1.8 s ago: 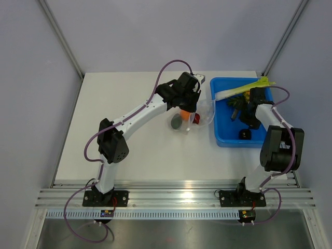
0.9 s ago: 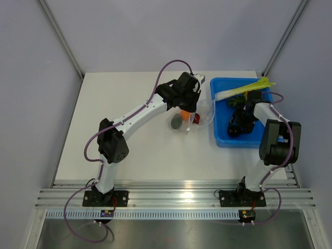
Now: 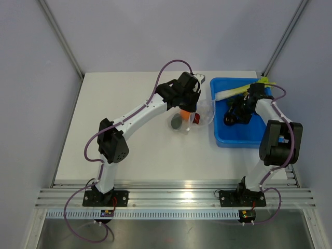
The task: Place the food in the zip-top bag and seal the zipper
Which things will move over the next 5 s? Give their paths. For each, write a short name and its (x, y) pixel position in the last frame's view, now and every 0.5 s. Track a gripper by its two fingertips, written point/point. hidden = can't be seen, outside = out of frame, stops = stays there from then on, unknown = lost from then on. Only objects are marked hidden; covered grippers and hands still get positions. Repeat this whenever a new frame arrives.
clear zip-top bag: (193, 115) (196, 114) (194, 113) (193, 113) (192, 112) (191, 111) (184, 110) (175, 110) stops
dark purple round fruit: (230, 119) (235, 109) (219, 105) (199, 113) (184, 123) (184, 123) (178, 122) (171, 121) stops
orange fruit: (185, 114) (189, 115) (188, 114) (187, 114) (186, 112) (187, 113) (178, 113) (167, 113) stops
dark green avocado: (176, 121) (178, 123) (178, 123) (178, 123) (176, 123) (176, 124) (169, 125) (161, 125) stops
dark red fruit: (196, 118) (197, 119) (196, 118) (196, 117) (196, 116) (196, 116) (187, 115) (178, 114) stops
robot's left gripper: (196, 110)/(196, 110) (200, 106)/(200, 106) (197, 104)/(197, 104) (195, 104)/(195, 104) (195, 103)/(195, 103) (193, 103)/(193, 103) (169, 79)/(169, 79) (171, 97)/(171, 97) (173, 96)/(173, 96) (175, 97)/(175, 97) (175, 97)/(175, 97)
robot's right gripper: (226, 116)/(235, 122) (231, 103)/(242, 110) (216, 94)/(227, 99) (198, 100)/(212, 104) (209, 99)/(223, 103) (208, 113)/(208, 113) (199, 86)/(199, 86) (196, 105)/(197, 105) (201, 92)/(217, 95) (230, 97)/(245, 104) (235, 96)/(246, 105)

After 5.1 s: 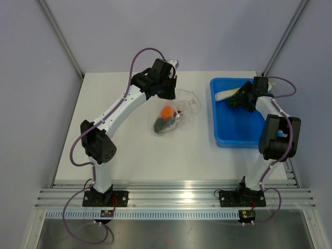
toy pineapple: (246, 100) (245, 102) (244, 106) (239, 108) (236, 107) (236, 107) (236, 107) (237, 107) (238, 105) (237, 106) (236, 107)
orange fruit: (167, 113) (167, 113) (167, 113) (168, 114) (173, 115) (175, 115) (176, 115) (175, 115) (174, 114) (175, 112) (176, 110)
dark green avocado: (159, 125) (159, 125) (159, 125) (160, 125) (161, 126) (163, 126) (164, 126) (164, 127) (164, 126) (165, 124) (165, 122)
dark red fruit: (176, 115) (177, 115) (177, 115) (179, 116) (182, 119) (183, 120) (185, 119) (183, 119) (183, 118) (185, 116) (186, 114)
robot's right gripper: (234, 97)/(244, 106) (236, 102)/(236, 102) (236, 108)/(236, 108) (229, 104)/(234, 115) (234, 92)/(246, 98) (228, 105)/(240, 97) (224, 111)/(233, 100) (223, 113)/(229, 105) (227, 106)/(227, 106) (236, 94)/(236, 94) (232, 105)/(241, 99)

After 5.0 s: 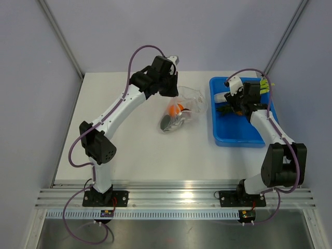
toy pineapple: (236, 107) (236, 106) (237, 105) (237, 105) (236, 105) (232, 105) (227, 101) (227, 101) (227, 102) (227, 102) (225, 103)
robot's right gripper: (232, 104)/(241, 99) (228, 112)/(236, 100) (224, 113)/(230, 102) (228, 106)/(228, 106) (229, 101)/(229, 101) (232, 94)/(232, 94) (224, 91)/(238, 95) (223, 96)/(237, 97) (218, 97)/(232, 92) (216, 95)/(230, 92) (222, 95)/(222, 95)

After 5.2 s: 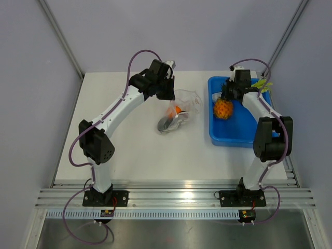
clear zip-top bag: (179, 110) (179, 110) (179, 111) (178, 112) (176, 114) (175, 115) (176, 114) (177, 113) (177, 114) (177, 114) (169, 110)
dark purple round fruit: (170, 123) (170, 123) (169, 123) (169, 124) hidden hidden hidden hidden hidden hidden (161, 119)
toy pineapple: (224, 104) (234, 91) (207, 90) (192, 103) (185, 111) (182, 110) (184, 112) (185, 114) (185, 115) (184, 115) (177, 109)
orange fruit: (174, 112) (174, 112) (174, 112) (173, 113) hidden (174, 113) (172, 114) (171, 114) (171, 114) (172, 114) (164, 107)
dark green avocado: (163, 124) (163, 124) (163, 124) (163, 124) (162, 123) (163, 126) (163, 125) (160, 123) (160, 124) (160, 124) (154, 122)
robot's left gripper: (175, 99)/(175, 99) (175, 99)/(175, 99) (174, 99)/(174, 99) (176, 101)/(176, 101) (179, 100)/(179, 100) (178, 100)/(178, 100) (178, 99)/(178, 99) (177, 99)/(177, 99) (177, 99)/(177, 99) (177, 99)/(177, 99) (170, 92)/(170, 92)
robot's right gripper: (225, 95)/(226, 95) (250, 78)/(251, 79) (206, 78)/(208, 78) (198, 90)/(200, 91) (190, 100)/(192, 101) (190, 98)/(192, 99) (181, 104)/(190, 108) (190, 97)/(204, 104) (198, 117)/(206, 121) (198, 121)/(198, 121) (179, 106)/(179, 106)

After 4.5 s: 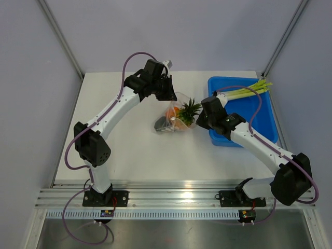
clear zip-top bag: (177, 114) (169, 110) (169, 113) (171, 117) (171, 117) (171, 117) (171, 117) (170, 118) (165, 119) (161, 120) (162, 120)
dark purple round fruit: hidden (161, 119) (164, 126) (167, 131) (167, 131) (167, 131) (166, 131) (164, 132) hidden hidden hidden
toy pineapple: (184, 115) (177, 109) (175, 110) (176, 114) (175, 115) (176, 115) (177, 114) (175, 114) (168, 118) (164, 122) (165, 122)
orange fruit: (172, 114) (164, 107) (163, 112) (165, 117) (165, 117) (164, 117) (163, 117) (163, 117) (160, 116) (156, 115) (156, 115)
dark green avocado: (160, 124) (154, 122) (156, 127) (158, 132) (158, 132) (159, 132) (158, 133) (157, 132) (149, 131) (144, 130) (144, 131)
robot's left gripper: (176, 99)/(176, 99) (170, 92)/(170, 92) (172, 98)/(172, 98) (174, 100)/(174, 100) (174, 100)/(174, 100) (174, 101)/(174, 101) (174, 103)/(174, 103) (173, 104)/(173, 104) stops
robot's right gripper: (198, 121)/(198, 121) (181, 106)/(181, 106) (193, 109)/(200, 111) (189, 103)/(201, 106) (181, 109)/(194, 112) (183, 107)/(193, 110) (188, 107)/(188, 107) (185, 106)/(185, 106) (178, 114)/(178, 114) (175, 118)/(181, 120) (191, 107)/(200, 111)

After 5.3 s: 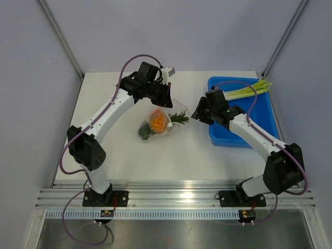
clear zip-top bag: (163, 120) (163, 120) (162, 116) (165, 112) (169, 107) (170, 112) (172, 116) (173, 116) (174, 116) (171, 119) (170, 123)
dark purple round fruit: hidden hidden hidden hidden hidden (176, 131) (177, 131) (177, 131) (177, 131) (171, 137) (169, 140)
toy pineapple: (165, 122) (165, 122) (162, 117) (167, 111) (170, 107) (169, 111) (170, 113) (171, 112) (171, 112) (170, 115) (171, 117)
orange fruit: (156, 115) (156, 115) (153, 114) (154, 115) (159, 113) (163, 120) (164, 124) (164, 123) (165, 123) (163, 127) (160, 128)
dark green avocado: (144, 131) (144, 131) (145, 130) (151, 127) (161, 127) (167, 133) (169, 137) (170, 137) (170, 137) (161, 141) (156, 142)
dark red fruit: hidden hidden hidden (172, 118) (175, 117) (178, 118) (181, 120) (182, 121) (183, 121) (179, 127) (178, 132)
robot's left gripper: (173, 106)/(173, 106) (172, 107)/(172, 107) (166, 103)/(166, 103) (161, 99)/(161, 99) (163, 98)/(163, 98) (169, 98)/(176, 102) (141, 106)/(158, 113) (152, 130)/(167, 138) (158, 124)/(167, 127) (160, 119)/(160, 119) (160, 120)/(160, 120)
robot's right gripper: (193, 116)/(200, 119) (189, 122)/(193, 123) (179, 114)/(179, 114) (184, 113)/(184, 113) (182, 103)/(182, 103) (178, 99)/(178, 99) (184, 105)/(184, 105) (183, 104)/(183, 104) (183, 103)/(183, 103) (184, 108)/(185, 108) (185, 97)/(194, 95)

